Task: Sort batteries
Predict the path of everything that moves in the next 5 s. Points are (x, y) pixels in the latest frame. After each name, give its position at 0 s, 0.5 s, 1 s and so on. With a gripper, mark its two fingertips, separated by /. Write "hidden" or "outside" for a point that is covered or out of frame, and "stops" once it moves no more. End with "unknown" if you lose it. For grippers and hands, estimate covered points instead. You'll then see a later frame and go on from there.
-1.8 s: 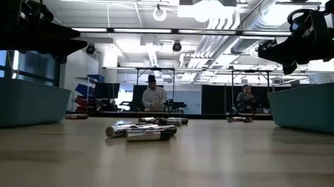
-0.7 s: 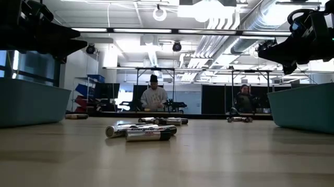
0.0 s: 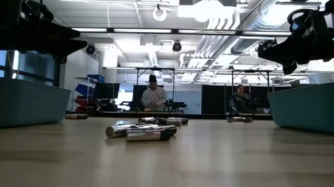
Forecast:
silver and black battery: (244, 119) (244, 119) (244, 119) (244, 119) (244, 119) (244, 119) (244, 119) (244, 119) (246, 102) (250, 77) (259, 50)
robot's left gripper: (86, 43)/(80, 34) (86, 43)/(80, 34) (86, 34)/(79, 22) (86, 31)/(79, 19) (86, 31)/(79, 19) (87, 32)/(80, 20) (88, 36)/(84, 25) stops
robot's right gripper: (259, 56)/(259, 56) (258, 56)/(258, 56) outside outside (236, 51)/(236, 51) (247, 103)/(258, 104) (240, 115)/(250, 117) (240, 122)/(246, 123) (247, 121)/(248, 121) (249, 76)/(250, 76) (288, 46)/(289, 47)

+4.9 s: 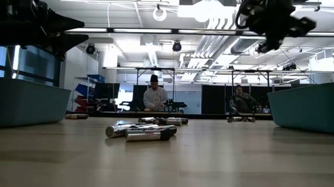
copper and black battery: (251, 119) (251, 119) (251, 119) (251, 119) (251, 119) (251, 119) (251, 119) (251, 119) (245, 119) (233, 119) (224, 118)
silver and black battery: (243, 119) (243, 119) (243, 119) (243, 119) (243, 119) (243, 119) (243, 119) (243, 119) (232, 119) (216, 118) (202, 118)
robot's right gripper: (274, 47)/(276, 48) (308, 93)/(310, 93) (294, 119)/(295, 120) (287, 123)/(293, 124) (289, 120)/(299, 122) (294, 64)/(304, 66) (246, 77)/(251, 79) (256, 107)/(257, 105) (249, 118)/(255, 118) (245, 117)/(247, 117) (236, 118)/(235, 117)

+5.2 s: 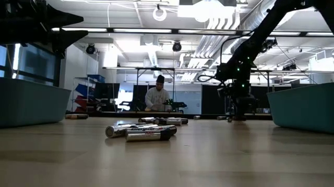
copper and black battery: (239, 119) (241, 113) (250, 91) (269, 55) hidden hidden hidden hidden hidden hidden hidden
robot's right gripper: (238, 122)/(237, 121) (240, 122)/(240, 122) (249, 90)/(249, 90) (289, 55)/(291, 55) (307, 110)/(309, 111) (296, 122)/(298, 123) (290, 123)/(298, 125) (303, 86)/(317, 89) (231, 60)/(235, 63) (221, 107)/(221, 107) (221, 119)/(219, 117)

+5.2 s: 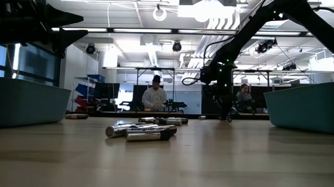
copper and black battery: (223, 118) (221, 103) (228, 84) (258, 52) hidden hidden hidden hidden hidden hidden hidden
silver and black battery: (230, 119) (225, 120) (218, 120) (206, 120) (197, 120) (189, 120) (188, 120) (190, 120) stops
robot's right gripper: (223, 120)/(222, 119) (224, 119)/(224, 119) (222, 78)/(223, 79) (280, 56)/(281, 57) (297, 102)/(299, 103) (298, 118)/(300, 119) (291, 122)/(297, 124) (304, 105)/(311, 106) (224, 31)/(226, 36) (197, 86)/(206, 91) (193, 110)/(203, 113)

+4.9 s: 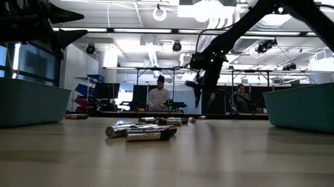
silver and black battery: (202, 118) (201, 118) (192, 118) (185, 118) (180, 101) (166, 57) (149, 11) hidden hidden hidden hidden
robot's left gripper: (87, 30)/(84, 17) (87, 31)/(84, 17) (87, 31)/(84, 17) (87, 30)/(84, 17) (87, 29)/(83, 13) (82, 24)/(77, 8) (99, 8)/outside outside outside outside outside
robot's right gripper: (196, 108)/(206, 111) (197, 116)/(204, 117) (191, 115)/(199, 116) (183, 120)/(189, 122) (188, 115)/(188, 115) (168, 56)/(169, 57) (151, 7)/(151, 8) outside outside outside outside/(149, 3)

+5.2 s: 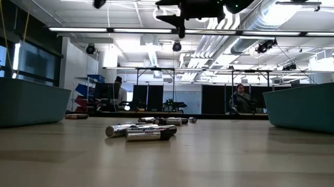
silver and black battery: (192, 120) (192, 120) (192, 120) (192, 120) (192, 120) (192, 120) (192, 120) (192, 119) (192, 116) (170, 67) (154, 41)
robot's left gripper: outside (43, 49)/(45, 48) (30, 104)/(34, 104) (38, 121)/(41, 121) (35, 119)/(50, 117) (52, 84)/(68, 78) (79, 54)/(90, 46) (93, 47)/(103, 38) (114, 30)/(120, 19) (139, 42)/(142, 32) (149, 43)/(153, 33)
robot's right gripper: (156, 3)/(156, 15) (164, 11)/(165, 23) (164, 11)/(164, 22) (164, 10)/(164, 22) (164, 12)/(165, 23) (191, 69)/(197, 76) (193, 111)/(202, 114) (192, 122)/(198, 123) (195, 115)/(195, 115) (170, 59)/(170, 59) (162, 47)/(162, 47)

